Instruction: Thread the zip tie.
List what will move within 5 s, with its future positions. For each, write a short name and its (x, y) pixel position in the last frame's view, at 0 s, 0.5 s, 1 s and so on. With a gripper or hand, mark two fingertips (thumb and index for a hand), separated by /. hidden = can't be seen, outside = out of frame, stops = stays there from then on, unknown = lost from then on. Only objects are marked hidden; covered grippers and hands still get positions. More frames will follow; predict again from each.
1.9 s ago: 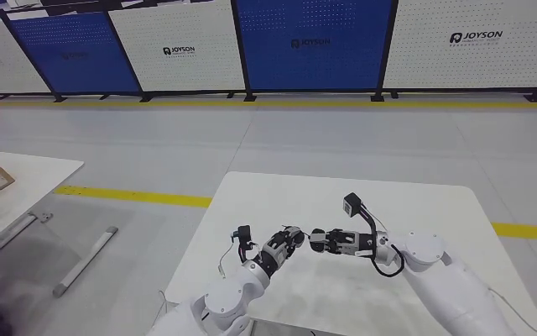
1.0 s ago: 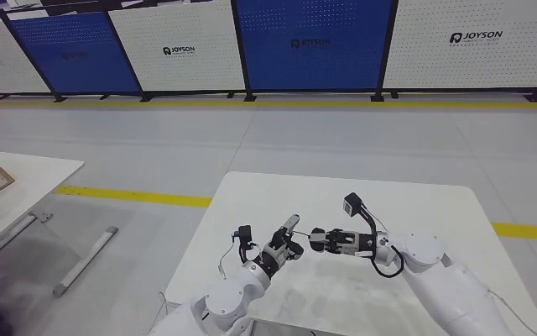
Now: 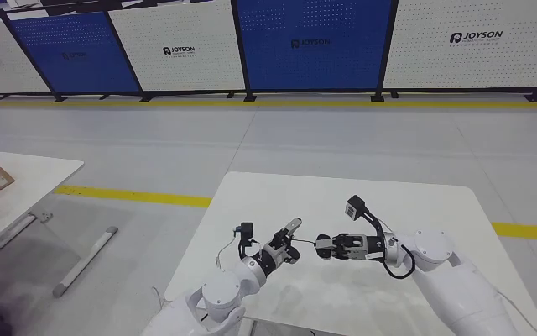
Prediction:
black zip tie: (305, 240) (305, 240) (305, 240) (305, 240) (305, 239) (305, 239) (303, 239) (301, 239) (299, 240) (294, 241) (292, 234)
robot's left gripper: (294, 250)/(300, 217) (300, 248)/(303, 217) (304, 246)/(305, 222) (307, 240)/(308, 230) (306, 232)/(306, 230) (306, 234)/(306, 231) (305, 233)/(305, 232) (304, 233)/(304, 233) (301, 234)/(301, 234) (296, 236)/(296, 236) (296, 236)/(296, 236)
robot's right gripper: (313, 245)/(313, 245) (313, 245)/(313, 245) (313, 245)/(313, 245) (313, 245)/(313, 245) (313, 245)/(313, 245) (313, 245)/(313, 245) (313, 245)/(313, 245) (316, 241)/(316, 243) (337, 233)/(328, 253) (338, 233)/(329, 253) (358, 229)/(342, 247)

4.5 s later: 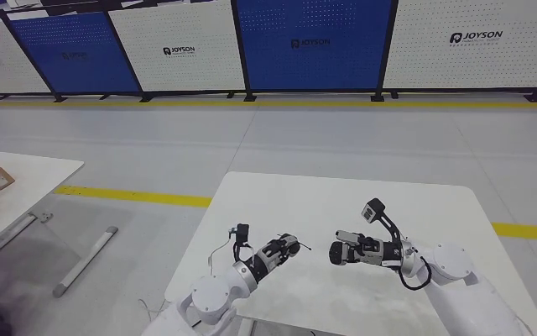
black zip tie: (294, 241) (292, 234) (289, 227) (285, 220) (280, 216) (281, 217) (286, 232) (286, 234) (283, 237) (279, 230) (276, 219)
robot's left gripper: (296, 236)/(296, 236) (296, 236)/(296, 236) (296, 236)/(296, 236) (284, 211)/(284, 210) (285, 213)/(284, 213) (281, 207)/(281, 206) (289, 227)/(289, 227) (289, 230)/(289, 229) (284, 233)/(285, 233) (289, 226)/(289, 226) (278, 213)/(278, 213)
robot's right gripper: (338, 233)/(329, 253) (358, 229)/(342, 247) (382, 218)/(364, 241) stops

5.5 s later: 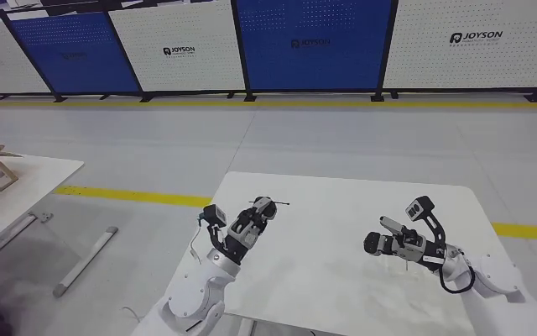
black zip tie: (269, 202) (274, 207) (286, 223) (285, 218) (283, 213) (283, 212) (287, 219) (294, 228) stops
robot's left gripper: (270, 196)/(269, 196) (274, 201)/(274, 201) (288, 217)/(288, 217) (287, 223)/(287, 222) (290, 221)/(290, 220) (281, 203)/(280, 202) (293, 217)/(293, 217) (296, 223)/(296, 223) stops
robot's right gripper: (382, 218)/(364, 241) (382, 218)/(364, 241) (382, 218)/(364, 241) (382, 218)/(364, 241) (382, 218)/(364, 241) (382, 218)/(364, 241) (382, 218)/(364, 241) (382, 218)/(364, 241) (378, 214)/(371, 236) (371, 224)/(387, 243) (373, 236)/(391, 247)

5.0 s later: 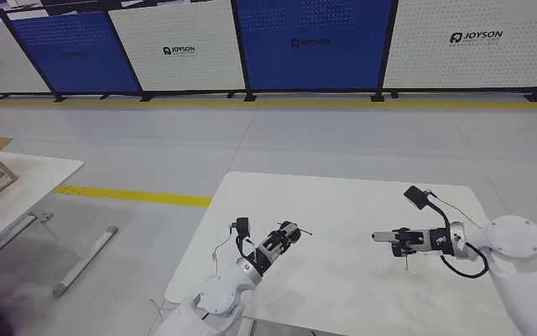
robot's right gripper: (373, 236)/(391, 247) (375, 251)/(398, 245) (382, 250)/(411, 242) (383, 250)/(416, 242) (381, 239)/(423, 242) (381, 239)/(423, 243) (383, 237)/(427, 247) (383, 237)/(427, 247) (383, 237)/(427, 247) (386, 238)/(430, 250) (386, 238)/(432, 249)

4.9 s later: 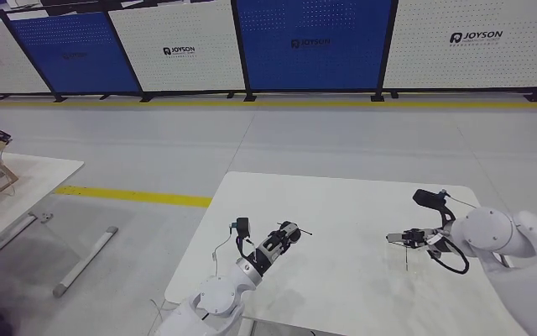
robot's right gripper: (386, 238)/(431, 250) (388, 239)/(435, 249) (384, 244)/(430, 250) (386, 245)/(431, 252) (394, 247)/(420, 253) (397, 248)/(419, 253) (396, 250)/(415, 255) (399, 253)/(411, 256) (400, 256)/(412, 259) (406, 256)/(407, 256) (403, 248)/(403, 248)

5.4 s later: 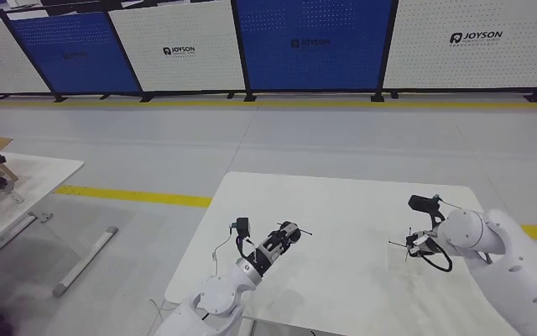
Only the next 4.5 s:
black zip tie: (294, 228) (294, 228) (294, 228) (296, 230) (298, 233) (300, 235) (300, 235) (300, 235) (306, 239) (307, 239)
black zip tie: (409, 244) (409, 244) (399, 231) (398, 234) (397, 236) (395, 239) (391, 240) (378, 245) (375, 246) (367, 245)
robot's left gripper: (296, 223)/(296, 223) (296, 223)/(296, 223) (296, 223)/(296, 223) (297, 223)/(297, 223) (302, 230)/(302, 230) (302, 230)/(302, 230) (302, 230)/(302, 230) (302, 230)/(302, 230) (308, 235)/(308, 235) (310, 235)/(310, 235)
robot's right gripper: (407, 247)/(407, 247) (407, 247)/(407, 247) (396, 232)/(396, 232) (395, 236)/(396, 237) (394, 235)/(395, 235) (385, 239)/(385, 240) (385, 239)/(385, 239) (369, 245)/(369, 245) stops

